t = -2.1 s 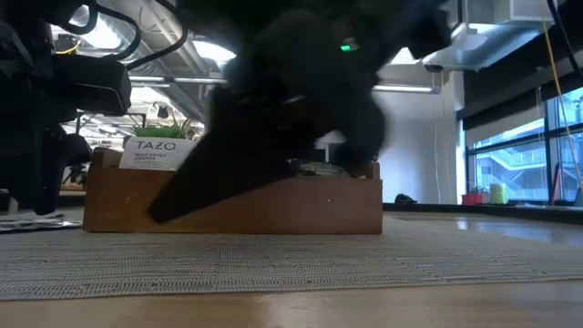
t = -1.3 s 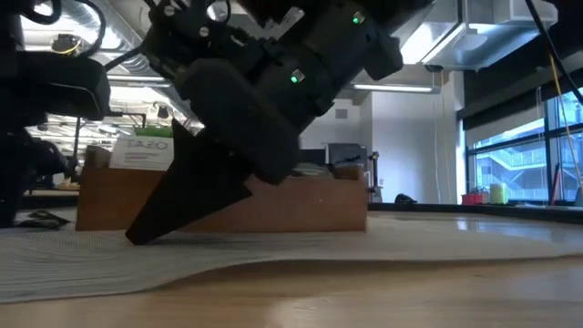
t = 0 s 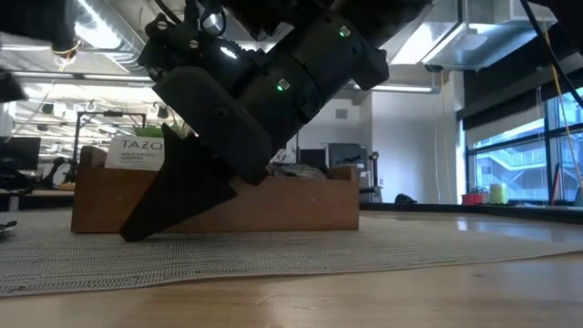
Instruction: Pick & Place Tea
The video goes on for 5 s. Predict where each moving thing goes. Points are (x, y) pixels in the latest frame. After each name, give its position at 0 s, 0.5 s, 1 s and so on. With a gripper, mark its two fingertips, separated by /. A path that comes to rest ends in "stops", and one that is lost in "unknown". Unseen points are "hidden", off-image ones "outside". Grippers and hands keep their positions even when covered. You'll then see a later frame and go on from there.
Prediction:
wooden tea box: (216, 198) (216, 198) (214, 198) (208, 198) (211, 198) (213, 198) (224, 197) (239, 197) stops
dark purple tea packet: (3, 228) (2, 230) hidden hidden hidden hidden (15, 227) (27, 226) (27, 226) (23, 227) (12, 232)
woven grey placemat: (255, 244) (255, 244) (254, 244) (250, 244) (251, 243) (252, 241) (259, 239) (269, 238) stops
robot's right gripper: (149, 259)/(154, 256) (146, 257)/(151, 253) (141, 253)/(146, 250) (109, 230)/(116, 230) (101, 175)/(108, 177) (35, 113)/(51, 125) (36, 149)/(53, 159) (59, 176)/(80, 187) (46, 168)/(104, 201) (8, 199)/(75, 232) (40, 221)/(66, 233)

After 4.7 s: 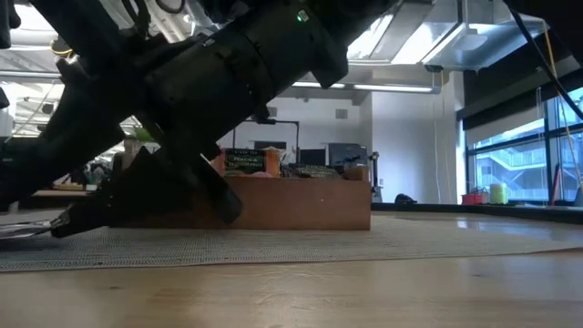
dark purple tea packet: (20, 228) (7, 234) (27, 178) (193, 105) (303, 93) (326, 109) (318, 133) (318, 158) (318, 184) (322, 189) (322, 190)
robot's left gripper: outside outside outside outside (74, 61)/(63, 37) (72, 58)/(58, 34) (74, 58)/(59, 35) (78, 60)/(64, 38) (81, 60)/(68, 39) stops
robot's right gripper: outside/(56, 223) (35, 216)/(45, 222) (35, 214)/(37, 215) (212, 66)/(212, 66) (358, 81)/(358, 81) (336, 57)/(336, 57) (331, 106)/(330, 107) (336, 159)/(336, 159) (329, 168)/(328, 168) (333, 165)/(330, 166) (347, 118)/(343, 119)

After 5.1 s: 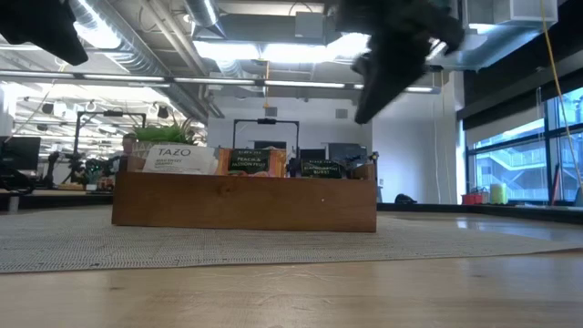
wooden tea box: (244, 199) (244, 199) (245, 199) (248, 200) (262, 202) (280, 203) (299, 204) (310, 204) stops
dark purple tea packet: (322, 190) (323, 190) (324, 190) (327, 191) (338, 191) (355, 192) (371, 192) (381, 192) (380, 192) stops
woven grey placemat: (269, 238) (270, 238) (271, 239) (273, 241) (281, 246) (285, 247) (289, 247) stops
robot's left gripper: (83, 60)/(70, 39) outside outside (14, 210)/(15, 219) (92, 207)/(95, 216) (138, 220)/(143, 224) (116, 227)/(117, 228) (121, 225)/(124, 227) (121, 225)/(125, 226) (121, 225)/(124, 226) (120, 196)/(122, 192)
robot's right gripper: (359, 120)/(356, 121) (390, 185)/(388, 184) (399, 217)/(397, 215) (434, 240)/(431, 238) (473, 250)/(469, 248) (467, 247)/(465, 245) (439, 187)/(437, 189) (484, 122)/(475, 130) (465, 188)/(456, 190) (437, 184)/(435, 183) (422, 141)/(418, 142)

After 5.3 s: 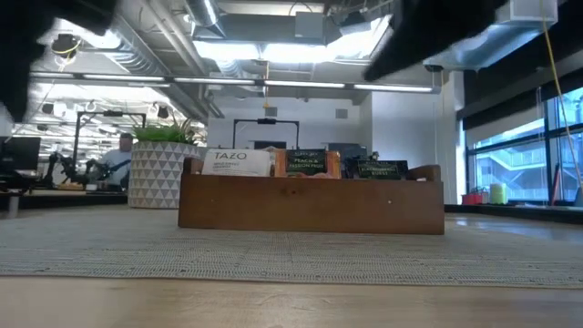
robot's left gripper: (39, 128)/(40, 121) outside outside outside outside outside outside outside outside outside outside
robot's right gripper: (376, 76)/(372, 80) (332, 88)/(331, 91) (314, 118)/(314, 119) (310, 113)/(311, 116) (305, 105)/(306, 109) (299, 94)/(300, 100) stops

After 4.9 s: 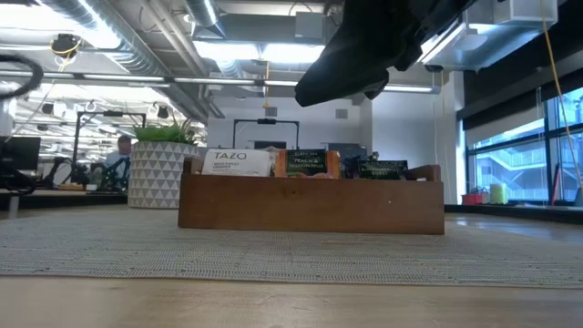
white and orange tea packet: hidden hidden hidden hidden (11, 182) (7, 185) (3, 188) (4, 189) (8, 187) (51, 170) (103, 148)
robot's right gripper: (301, 92)/(301, 99) (298, 87)/(298, 94) (291, 78)/(292, 86) (267, 17)/(263, 27) (209, 53)/(213, 69) outside/(189, 30) (20, 85)/(83, 109) outside/(16, 130) outside outside (125, 156)/(126, 155)

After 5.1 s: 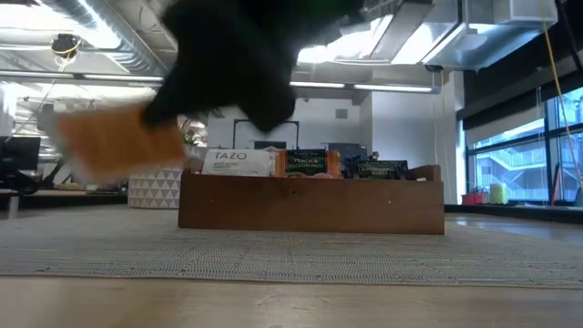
white and orange tea packet: (113, 144) hidden hidden hidden hidden hidden hidden hidden hidden (253, 60) (243, 120)
robot's left gripper: outside outside outside outside outside outside outside outside outside (220, 35)/(220, 35) (227, 98)/(227, 98)
robot's right gripper: (149, 124)/(150, 123) outside outside outside outside outside outside outside outside (441, 12)/(408, 9) outside

